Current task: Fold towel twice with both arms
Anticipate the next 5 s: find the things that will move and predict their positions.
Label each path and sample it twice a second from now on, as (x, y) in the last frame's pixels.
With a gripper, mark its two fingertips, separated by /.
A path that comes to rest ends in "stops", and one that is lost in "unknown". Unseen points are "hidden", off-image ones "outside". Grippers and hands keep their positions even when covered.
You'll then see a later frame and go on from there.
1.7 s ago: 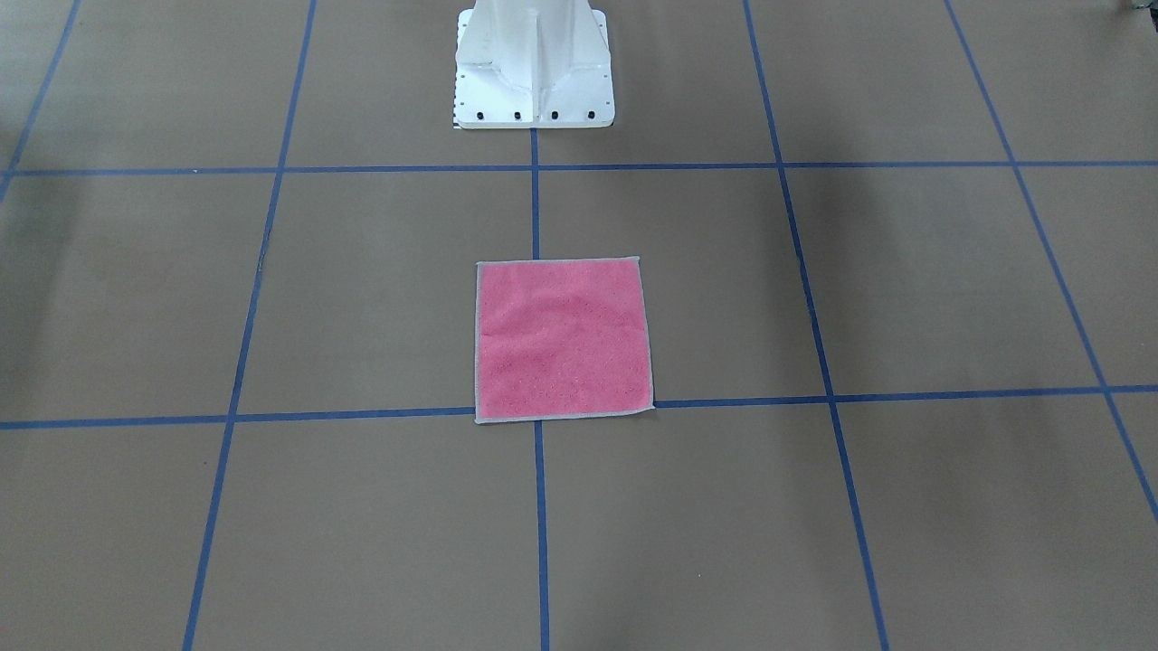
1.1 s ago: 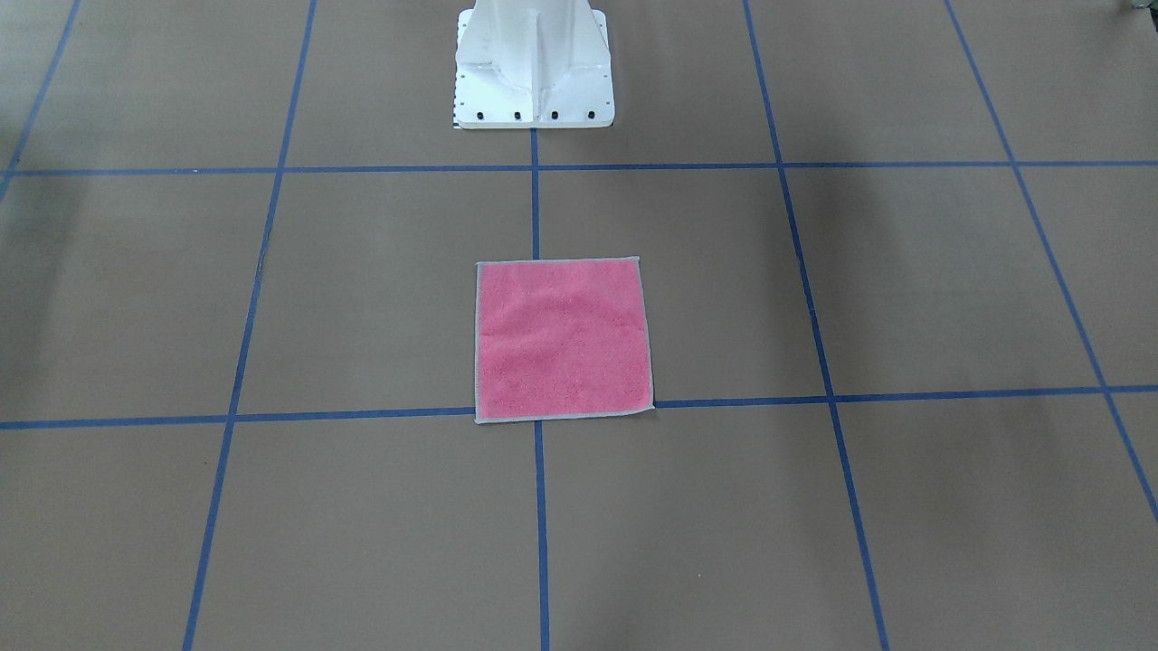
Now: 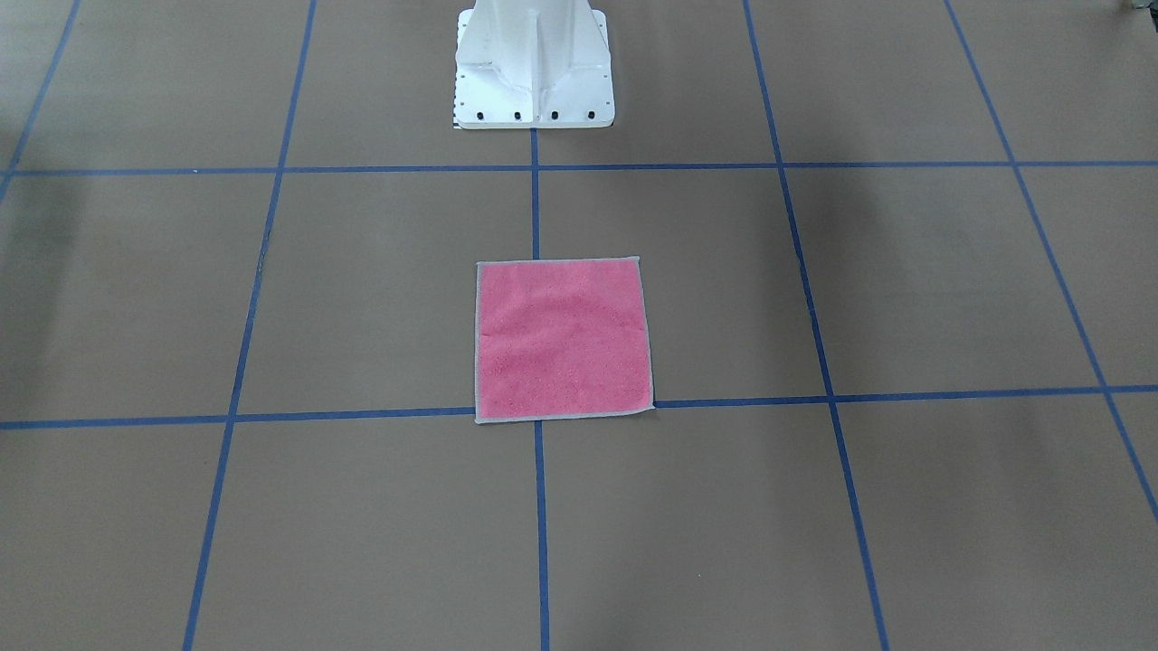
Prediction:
robot's left gripper: outside outside (1151, 316)/(1072, 312) (1021, 328)/(951, 326) (859, 307)/(803, 313) (748, 287)/(695, 298) (682, 271)/(630, 281) (654, 271)/(602, 281) (646, 268)/(596, 278) stops
robot's right gripper: outside outside outside (47, 339)/outside (103, 333)/(33, 336) (147, 329)/(76, 336) (159, 325)/(89, 333) stops

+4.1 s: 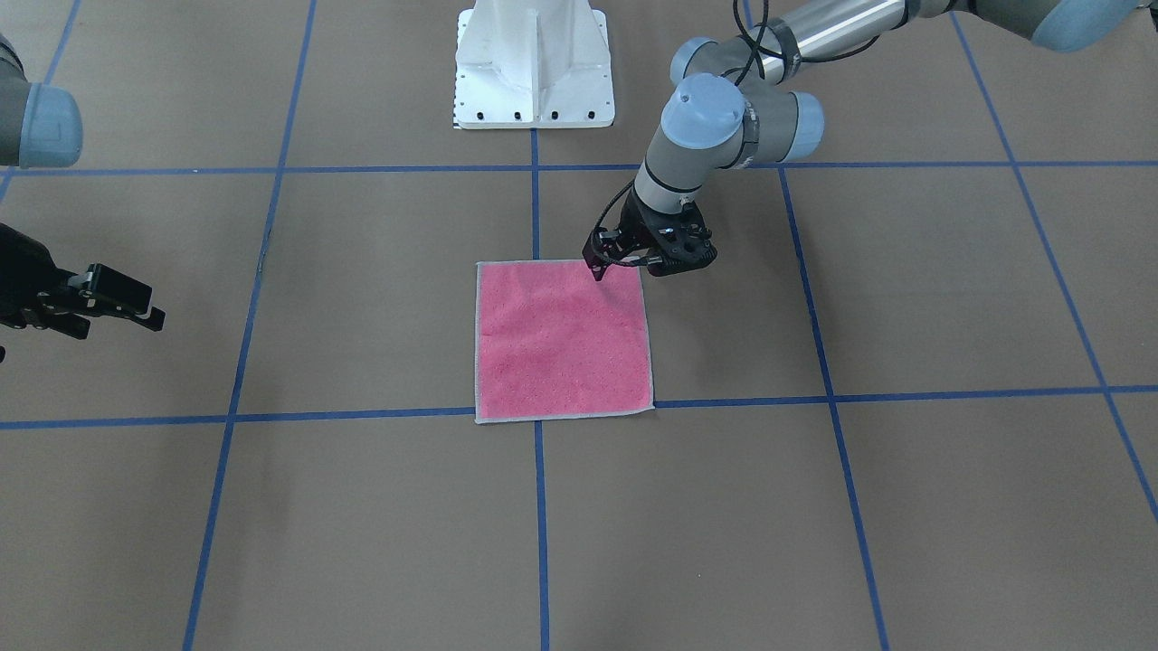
robot's left gripper: (644, 268)/(595, 277) (640, 269)/(596, 277) (639, 269)/(596, 276) (636, 269)/(597, 276) (628, 270)/(600, 275) (611, 270)/(611, 270) (590, 258)/(589, 258) (575, 269)/(575, 270) (605, 321)/(605, 321) (616, 338)/(616, 338) (604, 325)/(604, 325)
robot's right gripper: (162, 324)/(92, 333) (162, 324)/(92, 333) (162, 324)/(92, 333) (161, 324)/(92, 333) (161, 324)/(91, 333) (161, 324)/(91, 333) (165, 324)/(95, 333) (206, 324)/(137, 333) (268, 312)/(204, 322) (353, 310)/(289, 315) (408, 315)/(344, 316)

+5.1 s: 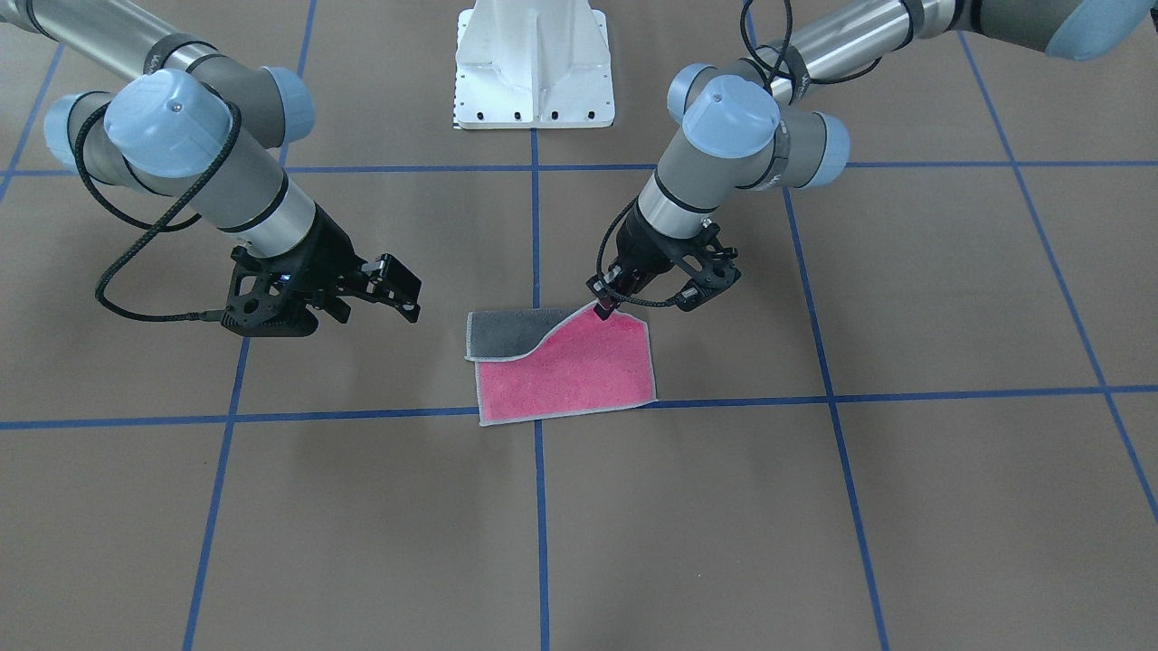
robot's left gripper: (600, 315)/(599, 315) (600, 303)/(600, 303) (601, 302)/(601, 302) (601, 302)/(601, 302) (601, 302)/(601, 302) (602, 302)/(601, 303) (601, 300)/(600, 300) (611, 304)/(611, 304) (628, 318)/(627, 318) (641, 335)/(641, 335) (650, 352)/(649, 352)
robot's right gripper: (416, 319)/(353, 320) (449, 335)/(385, 336) (490, 342)/(433, 344) (499, 341)/(447, 342) (498, 343)/(452, 344) (506, 346)/(469, 347) (502, 348)/(485, 348) (489, 355)/(488, 355) (495, 362)/(494, 362) (506, 377)/(505, 377) (511, 398)/(510, 398)

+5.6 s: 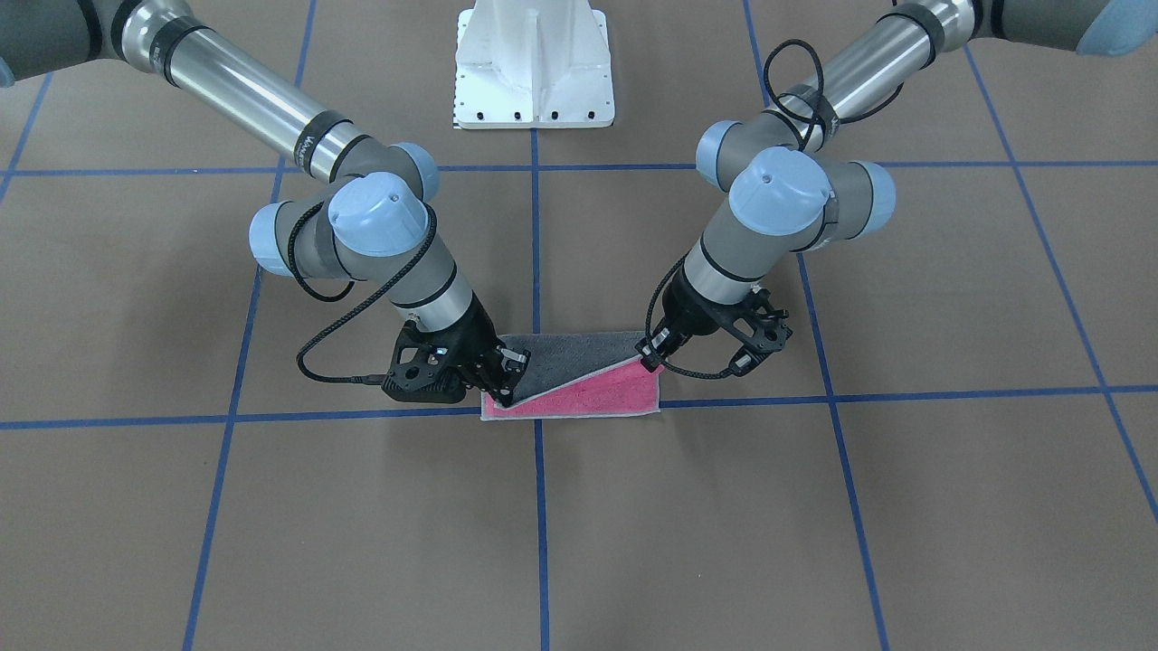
pink and grey towel: (574, 374) (580, 378) (581, 378) (581, 378) (581, 378) (581, 378) (581, 378) (581, 378) (581, 378) (581, 372) (585, 329)
robot's left gripper: (647, 368)/(647, 368) (653, 369)/(644, 376) (678, 357)/(637, 390) (681, 361)/(639, 394) (687, 365)/(646, 399) stops
robot's right gripper: (509, 404)/(507, 404) (523, 403)/(494, 402) (534, 399)/(475, 397) (535, 401)/(478, 402) (527, 386)/(472, 387) (511, 381)/(461, 371) (517, 370)/(467, 356) (518, 362)/(475, 341) (512, 363)/(488, 348) (502, 353)/(501, 352) (510, 299)/(509, 299)

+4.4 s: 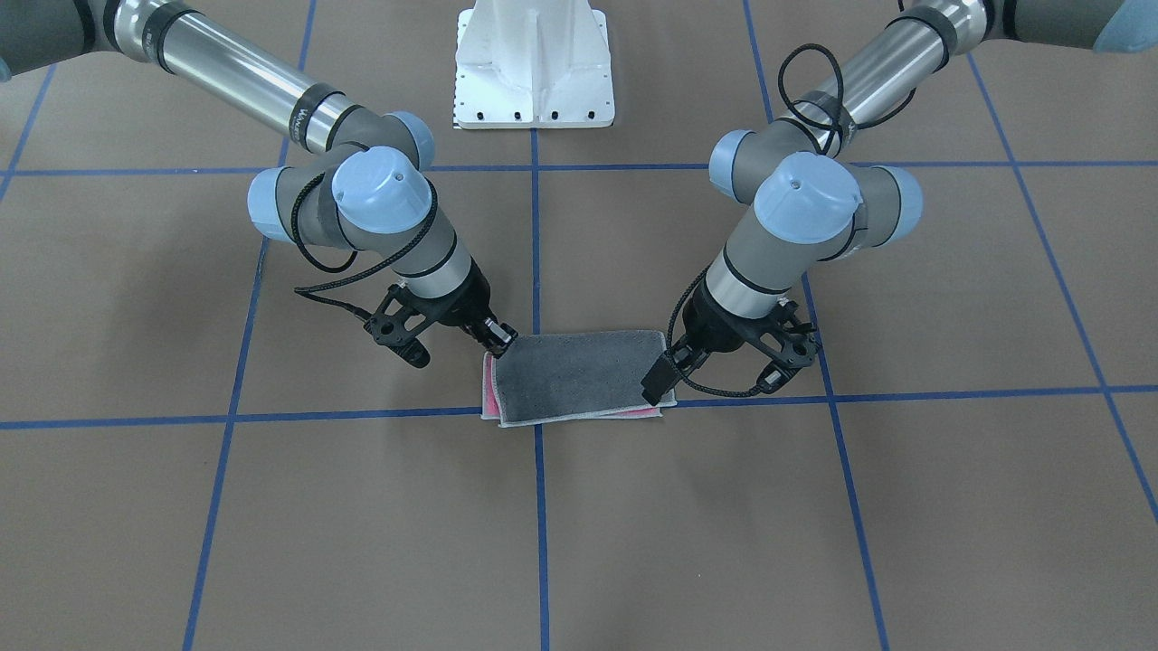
pink and grey towel: (581, 378) (585, 335) (589, 293) (596, 273) (604, 262) stops
robot's left gripper: (690, 367)/(649, 400) (694, 369)/(652, 402) (697, 370)/(655, 403) (698, 370)/(656, 403) (701, 372)/(659, 404) (728, 362)/(684, 390) (710, 291)/(672, 319) (652, 204)/(617, 224) (632, 175)/(597, 192) stops
robot's right gripper: (502, 355)/(501, 354) (504, 310)/(504, 310) (563, 223)/(563, 223) (612, 188)/(612, 188) (643, 184)/(611, 178) (618, 222)/(563, 213) (476, 316)/(417, 313) (402, 352)/(341, 351) (397, 362)/(336, 360) stops

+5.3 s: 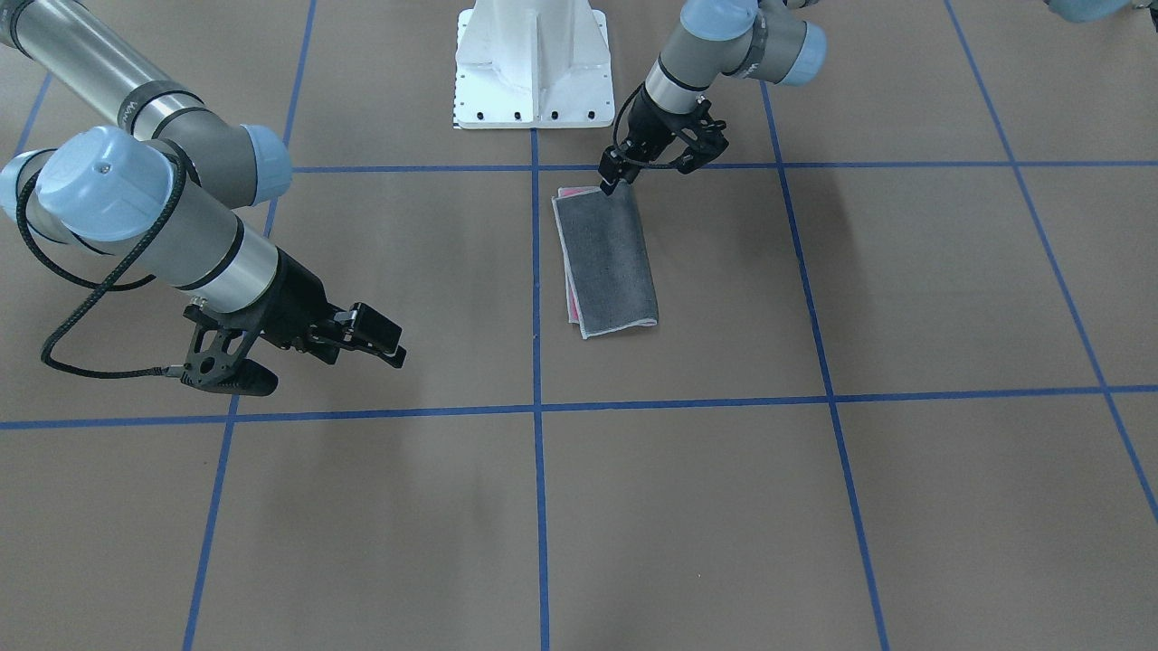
pink and grey towel: (606, 259) (608, 259) (610, 259) (612, 262) (613, 288) (617, 292) stops
robot's left gripper: (625, 182)/(601, 193) (613, 185)/(606, 189) (595, 166)/(594, 166) (605, 207)/(605, 207) (629, 295)/(629, 295) (636, 317)/(636, 317) (648, 320)/(637, 335) (664, 305)/(641, 335) (760, 328)/(734, 359) (966, 357)/(913, 380) (1136, 343)/(1062, 350)
robot's right gripper: (402, 362)/(340, 360) (403, 361)/(341, 359) (404, 359)/(343, 358) (408, 358)/(348, 356) (407, 365)/(346, 362) (407, 370)/(346, 366) (409, 372)/(349, 368) (414, 371)/(353, 368) (371, 401)/(307, 397) (212, 445)/(130, 448) (36, 441)/outside

